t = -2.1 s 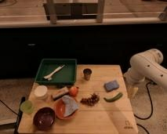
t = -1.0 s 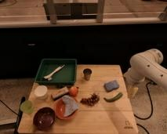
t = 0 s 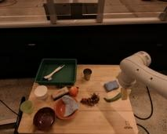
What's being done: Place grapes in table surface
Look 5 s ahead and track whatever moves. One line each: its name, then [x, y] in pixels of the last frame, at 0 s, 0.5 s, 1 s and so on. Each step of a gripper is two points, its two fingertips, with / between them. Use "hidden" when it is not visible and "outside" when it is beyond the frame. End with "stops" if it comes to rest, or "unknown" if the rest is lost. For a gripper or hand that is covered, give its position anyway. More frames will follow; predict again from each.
robot's right gripper: [124, 100]/[118, 81] [117, 100]/[110, 81] [112, 101]/[104, 83] [109, 103]/[101, 84] [105, 104]/[98, 86] [102, 105]/[96, 87] [102, 105]/[96, 87] [101, 104]/[95, 87] [100, 104]/[94, 87] [98, 104]/[93, 87] [97, 104]/[92, 87]

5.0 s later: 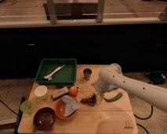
robot's right gripper: [97, 104]/[92, 87] [97, 104]/[91, 88] [97, 104]/[91, 88] [96, 105]/[90, 88] [96, 105]/[90, 89] [96, 106]/[90, 90] [95, 106]/[90, 91] [95, 106]/[90, 93] [94, 103]/[91, 95] [95, 99]/[95, 97] [97, 100]/[96, 98]

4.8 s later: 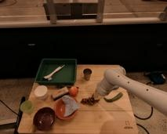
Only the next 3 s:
robot's right gripper: [96, 100]/[96, 98] [98, 101]/[97, 99] [99, 102]/[98, 99] [99, 107]/[93, 95] [99, 110]/[91, 94] [98, 110]/[90, 95] [98, 111]/[90, 97]

